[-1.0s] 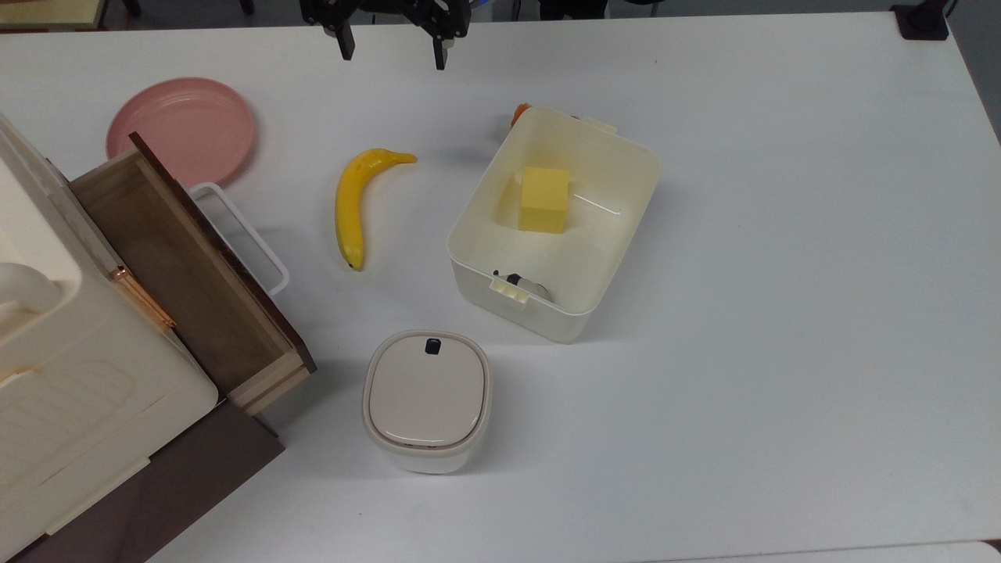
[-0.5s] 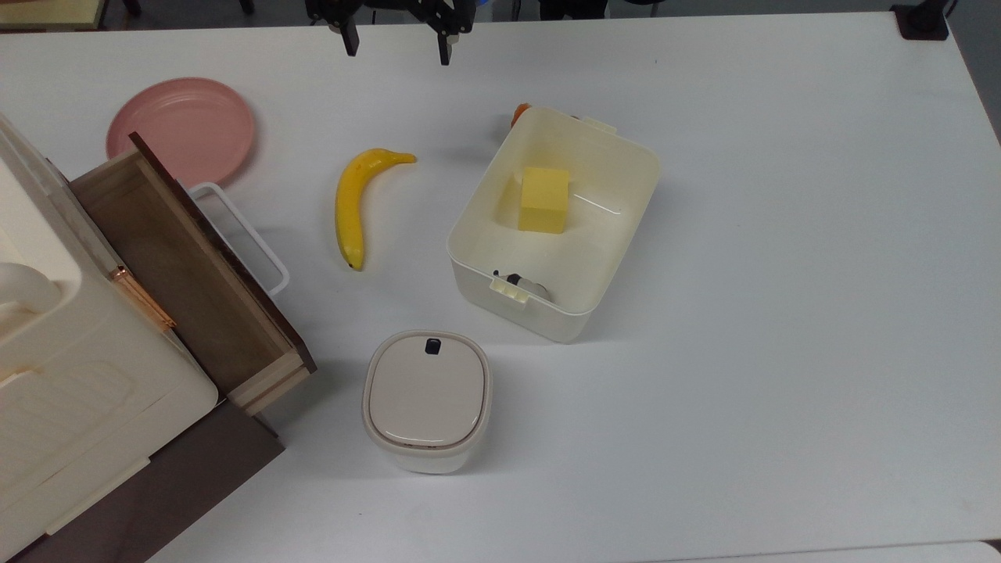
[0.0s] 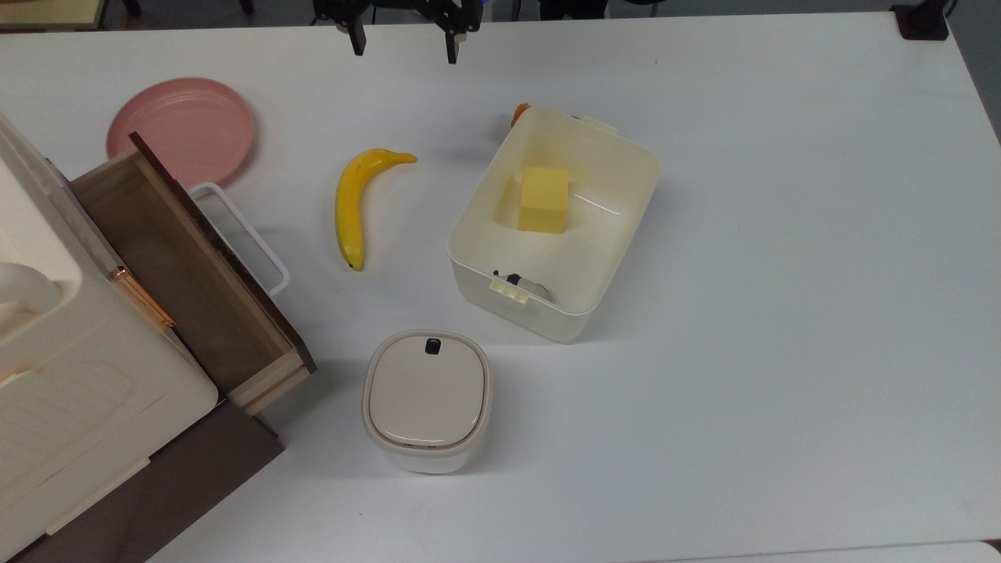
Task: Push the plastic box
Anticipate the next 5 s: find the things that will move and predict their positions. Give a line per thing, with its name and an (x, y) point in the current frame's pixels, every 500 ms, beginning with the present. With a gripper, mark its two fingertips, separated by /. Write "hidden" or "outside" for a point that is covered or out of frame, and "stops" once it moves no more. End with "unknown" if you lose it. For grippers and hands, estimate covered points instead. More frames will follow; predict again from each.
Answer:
gripper: (365, 50)/(448, 57) (364, 50)/(448, 57) (363, 53)/(449, 53) (362, 69)/(440, 41) (361, 95)/(415, 47) (394, 141)/(439, 92) (425, 177)/(464, 127) (435, 187)/(471, 135) (441, 194)/(473, 142) (450, 197)/(483, 145) (465, 205)/(504, 157)

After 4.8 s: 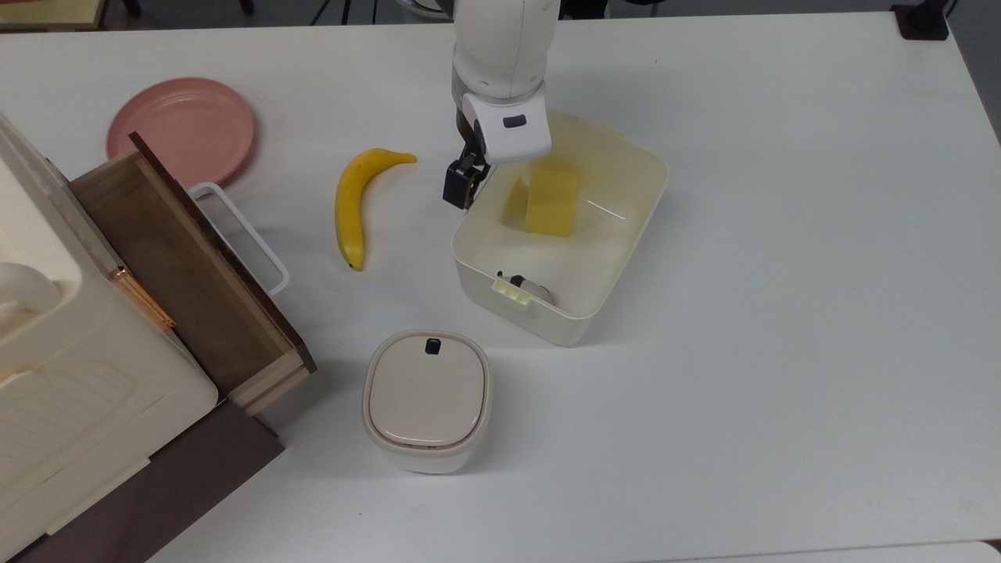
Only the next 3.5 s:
translucent white plastic box: (560, 225) (569, 231) (580, 237) (595, 247) (611, 261) (625, 273) (632, 278) (632, 278)
yellow cube: (551, 203) (562, 207) (575, 212) (590, 221) (607, 233) (622, 245) (629, 250) (629, 250)
small grey and black toy: (529, 291) (535, 295) (543, 300) (555, 309) (567, 320) (578, 331) stops
gripper: (466, 205)/(501, 155) (472, 204)/(513, 158) (481, 215)/(522, 168) (487, 223)/(531, 178) (504, 234)/(549, 192) (515, 248)/(568, 211) (507, 247)/(563, 212) (407, 103)/(482, 79)

